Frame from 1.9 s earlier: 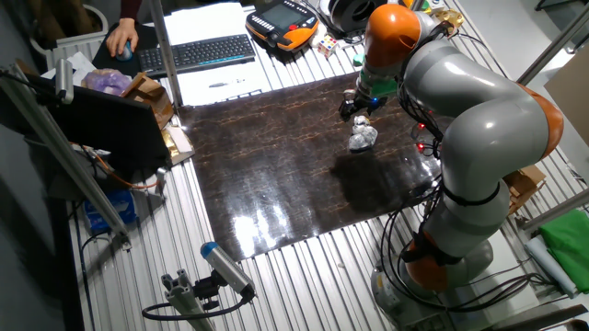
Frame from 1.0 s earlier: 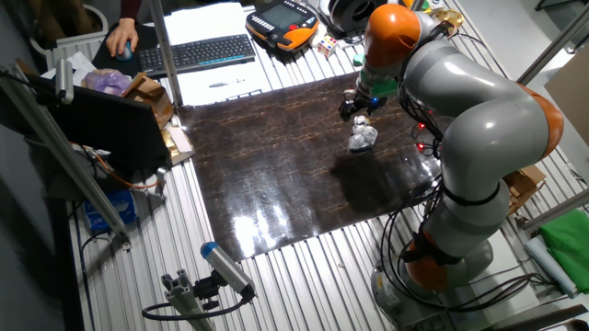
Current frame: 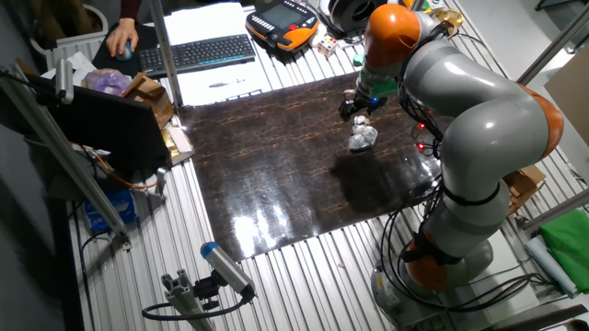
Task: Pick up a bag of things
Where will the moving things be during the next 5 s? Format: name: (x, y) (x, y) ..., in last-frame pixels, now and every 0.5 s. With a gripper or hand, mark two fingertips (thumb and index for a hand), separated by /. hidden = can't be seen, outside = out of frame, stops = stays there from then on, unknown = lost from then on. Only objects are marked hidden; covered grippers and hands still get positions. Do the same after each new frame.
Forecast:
gripper: (345, 119)/(368, 113) (348, 119)/(364, 116) (353, 119)/(358, 118) (357, 119)/(357, 119) (359, 120)/(359, 120) stops

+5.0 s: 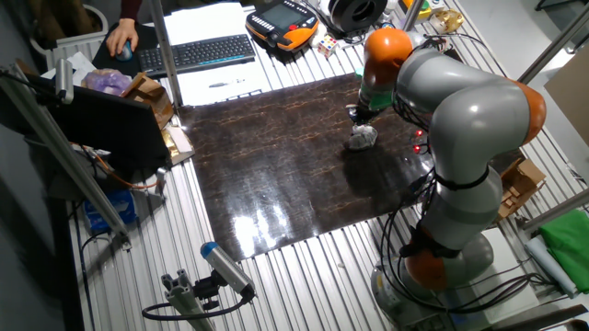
gripper: (359, 122)/(362, 122) (353, 122)/(366, 120) (352, 121)/(374, 117) (352, 123)/(374, 118) (349, 125)/(371, 120) (349, 126)/(370, 122) (349, 128)/(370, 124) (354, 129)/(365, 127) (355, 129)/(363, 127) (355, 126)/(363, 125) (355, 124)/(363, 122)

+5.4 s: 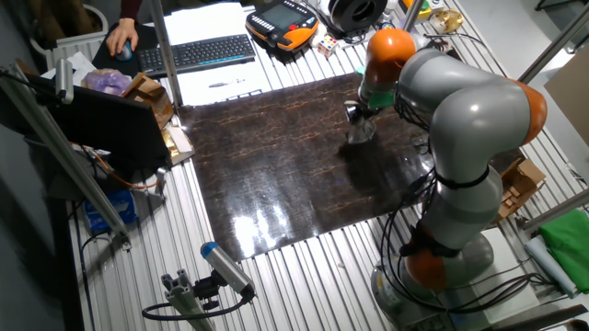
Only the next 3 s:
human hand: (133, 51)/(119, 52) (133, 51)/(119, 52) (133, 51)/(119, 52) (133, 49)/(119, 52) (173, 31)/(166, 40) (218, 30)/(214, 39) (235, 30)/(234, 41)

